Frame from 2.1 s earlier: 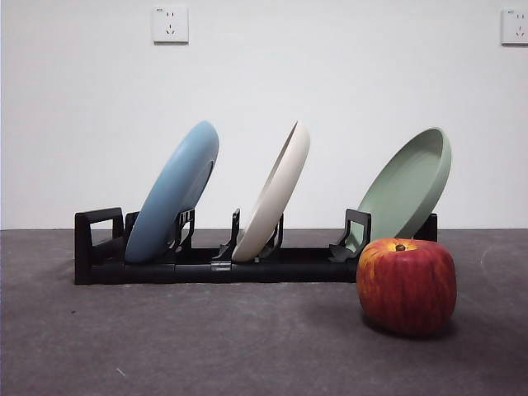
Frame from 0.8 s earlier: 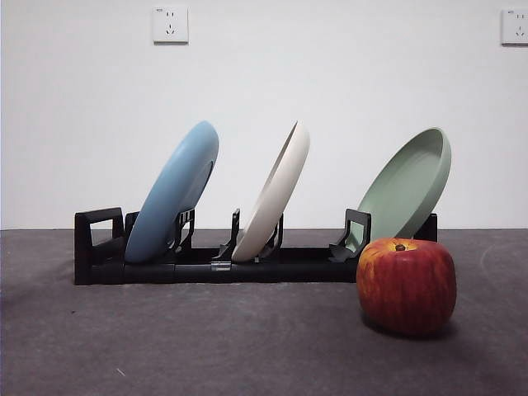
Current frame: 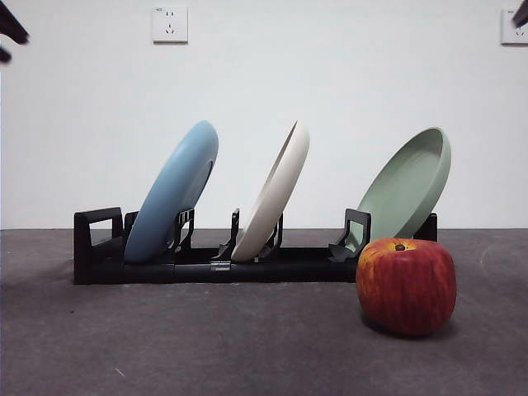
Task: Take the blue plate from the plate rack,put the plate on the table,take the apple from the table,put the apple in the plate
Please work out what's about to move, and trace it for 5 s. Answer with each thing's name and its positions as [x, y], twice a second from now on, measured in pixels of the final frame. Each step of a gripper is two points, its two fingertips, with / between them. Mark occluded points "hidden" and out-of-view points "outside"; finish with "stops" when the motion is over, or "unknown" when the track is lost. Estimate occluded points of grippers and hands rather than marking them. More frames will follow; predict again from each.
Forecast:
blue plate: [172, 192] [172, 192] [172, 192] [172, 185] [168, 60] [71, 3] [123, 135] [168, 299] [187, 319] stops
left gripper: [10, 59]/[26, 40] [89, 107]/[127, 77] [177, 139]/[213, 127] [200, 129]/[215, 129] [192, 2]/[200, 5] outside [152, 95]/[162, 101] [223, 310]/[228, 320] [258, 335]/[263, 344] outside outside
right gripper: [512, 21]/[516, 26] [494, 35]/[497, 40] [494, 35]/[497, 40] [494, 35]/[497, 40] [494, 35]/[497, 40] [494, 35]/[497, 40] [495, 35]/[498, 41] [495, 35]/[498, 41] [466, 63]/[503, 84] [403, 166]/[487, 189] [367, 275]/[453, 258]

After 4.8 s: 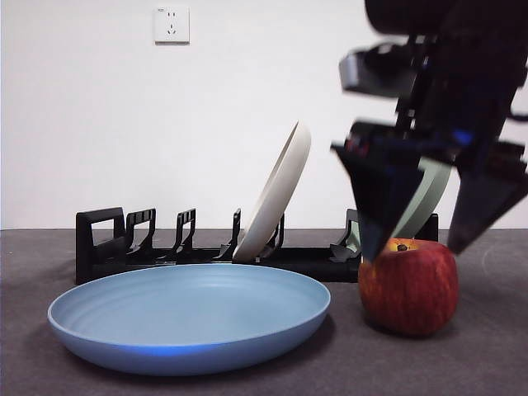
red apple: [406, 286] [409, 284] [304, 152] [200, 228] [205, 279] [198, 277] stops
left gripper: outside outside outside outside outside outside outside outside [113, 97]/[120, 88] [70, 67]/[77, 59] outside
right gripper: [369, 260]/[454, 252] [361, 297]/[450, 267] [257, 150]/[348, 156] [154, 236]/[241, 221] [158, 292]/[246, 271] [163, 165]/[255, 181] [290, 44]/[342, 71] [366, 90]/[388, 105] [413, 121]/[418, 129] [416, 125]/[421, 134] [416, 125]/[421, 134]

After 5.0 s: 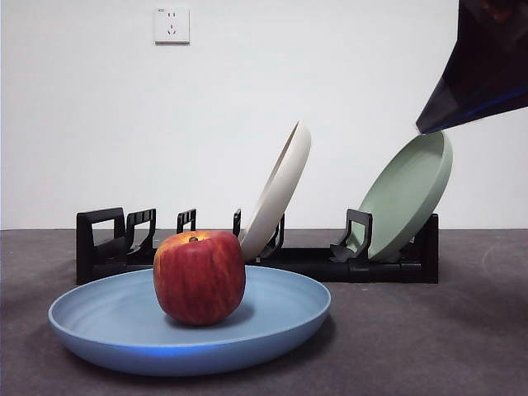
right gripper: [416, 125]/[421, 134] [416, 125]/[421, 134] [416, 125]/[421, 134] [477, 91]/[482, 98] outside outside outside outside outside outside outside

